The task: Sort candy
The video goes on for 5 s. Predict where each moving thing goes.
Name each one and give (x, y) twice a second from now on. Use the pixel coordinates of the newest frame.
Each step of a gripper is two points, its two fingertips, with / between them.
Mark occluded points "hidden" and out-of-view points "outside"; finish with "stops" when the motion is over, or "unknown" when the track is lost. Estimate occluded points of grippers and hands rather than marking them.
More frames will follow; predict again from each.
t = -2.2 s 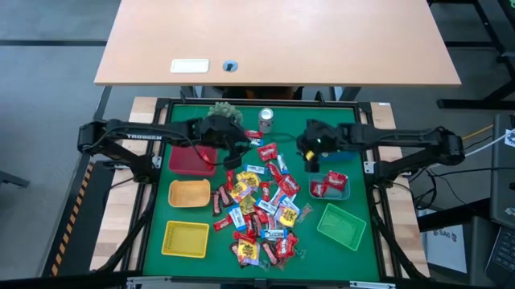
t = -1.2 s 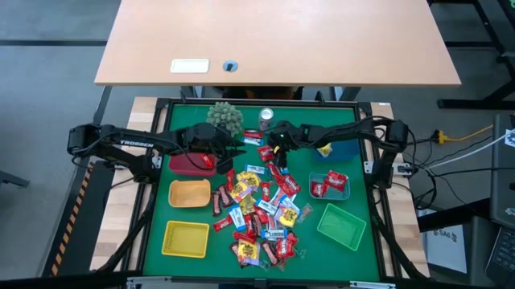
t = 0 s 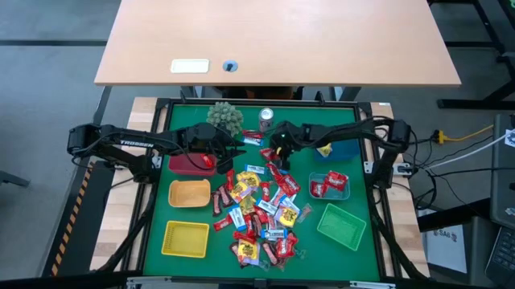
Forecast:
red Skittles packet: (270, 153) (292, 169) (313, 181) (322, 186) (323, 186) (323, 186) hidden hidden hidden hidden hidden
robot's left gripper: (246, 146)/(247, 152) (245, 146)/(246, 152) (245, 146)/(247, 152) (246, 146)/(247, 152) (246, 147)/(247, 153) (250, 143)/(251, 149) (255, 146)/(256, 152) (260, 155)/(261, 161) (259, 162)/(260, 168) (260, 156)/(262, 163) (258, 162)/(260, 172)
robot's right gripper: (271, 154)/(271, 154) (295, 170)/(295, 170) (323, 186)/(323, 186) (326, 183)/(325, 180) (326, 187)/(325, 177) (326, 187)/(325, 176) (322, 186)/(322, 175) stops

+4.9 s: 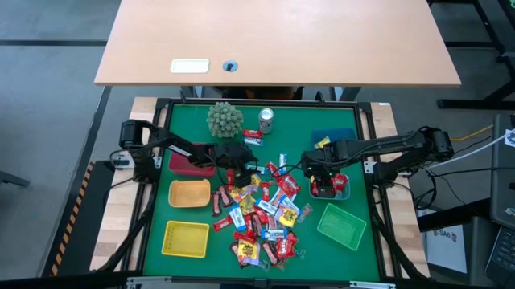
blue and white candy bar: (254, 169) (254, 169) (254, 167) (259, 166) (264, 155) (246, 161) (201, 187) (189, 189) (190, 197) stops
robot's left gripper: (259, 162)/(261, 172) (255, 164)/(257, 174) (255, 166)/(255, 172) (258, 167)/(258, 171) (269, 153)/(270, 157) (246, 164)/(246, 168) (195, 187)/(196, 191) (186, 186)/(188, 191) (191, 183)/(194, 190) (201, 179)/(205, 186) (204, 179)/(207, 186)
robot's right gripper: (318, 186)/(318, 175) (318, 186)/(318, 175) (318, 186)/(318, 175) (318, 186)/(318, 175) (323, 165)/(324, 154) (313, 151)/(314, 140) (293, 158)/(292, 147) (288, 164)/(287, 153) (273, 180)/(269, 169) (254, 191)/(250, 180) (252, 194)/(248, 184)

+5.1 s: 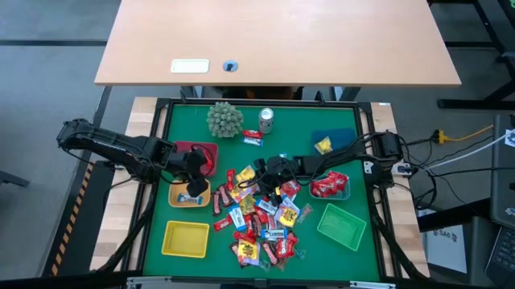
yellow and purple candy packet: (240, 192) (241, 192) (241, 191) (242, 190) (244, 188) (254, 173) (289, 134) (325, 137) (327, 139) (332, 143) (334, 145)
robot's left gripper: (205, 178)/(208, 185) (206, 177)/(210, 184) (208, 174)/(212, 181) (208, 174)/(212, 181) (210, 173)/(214, 180) (215, 168)/(218, 175) (227, 162)/(230, 170) (235, 165)/(238, 173) (237, 168)/(241, 176) (233, 172)/(238, 178) (235, 169)/(240, 173)
robot's right gripper: (252, 194)/(248, 184) (251, 194)/(247, 184) (251, 193)/(247, 185) (249, 189)/(249, 189) (251, 188)/(251, 188) (261, 166)/(261, 166) (299, 129)/(299, 129) (334, 133)/(334, 133) (337, 135)/(337, 135) (338, 139)/(340, 134) (337, 141)/(340, 133)

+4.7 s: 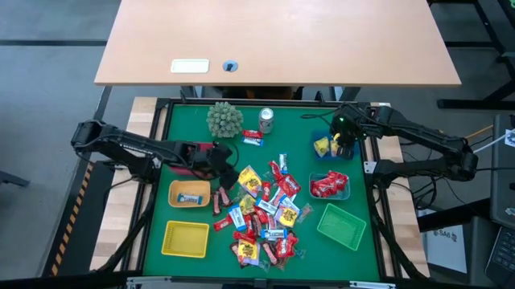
small red candy bar: hidden (229, 179) (229, 179) (229, 179) (229, 179) (229, 179) hidden hidden hidden (190, 153) (187, 158)
robot's left gripper: (235, 169)/(240, 174) (237, 163)/(241, 168) (239, 176)/(244, 182) (228, 178)/(234, 183) (229, 178)/(235, 183) (228, 182)/(234, 187) (230, 184)/(233, 186) (239, 181)/(241, 183) (221, 156)/(222, 159) (195, 151)/(195, 153) (188, 149)/(190, 156)

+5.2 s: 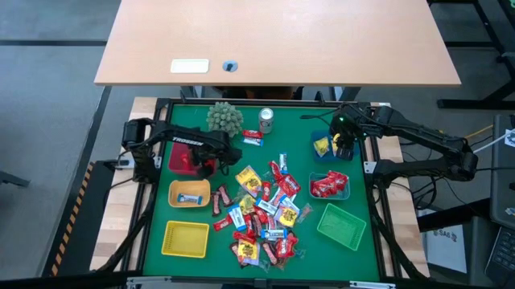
robot's left gripper: (189, 150)/(191, 157) (209, 149)/(210, 157) (222, 174)/(220, 181) (238, 175)/(237, 182) (240, 186)/(236, 193) (228, 197)/(223, 202) (228, 197)/(222, 201) (232, 197)/(227, 201) (234, 198)/(231, 200) (248, 193)/(246, 196) (231, 216)/(230, 220)

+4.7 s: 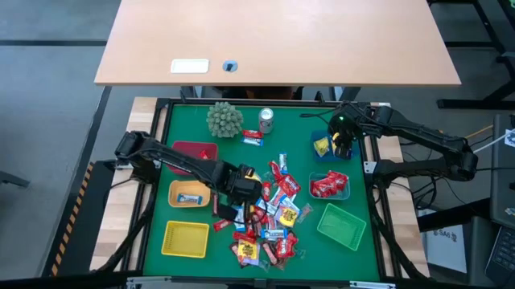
robot's left gripper: (246, 197)/(244, 200) (214, 224)/(214, 228) (191, 234)/(192, 239) (190, 229)/(194, 238) (211, 215)/(218, 221) (215, 212)/(224, 213) (215, 213)/(224, 214) (213, 212)/(221, 212) (213, 211)/(221, 211) (216, 211)/(219, 211) (222, 210)/(226, 210)

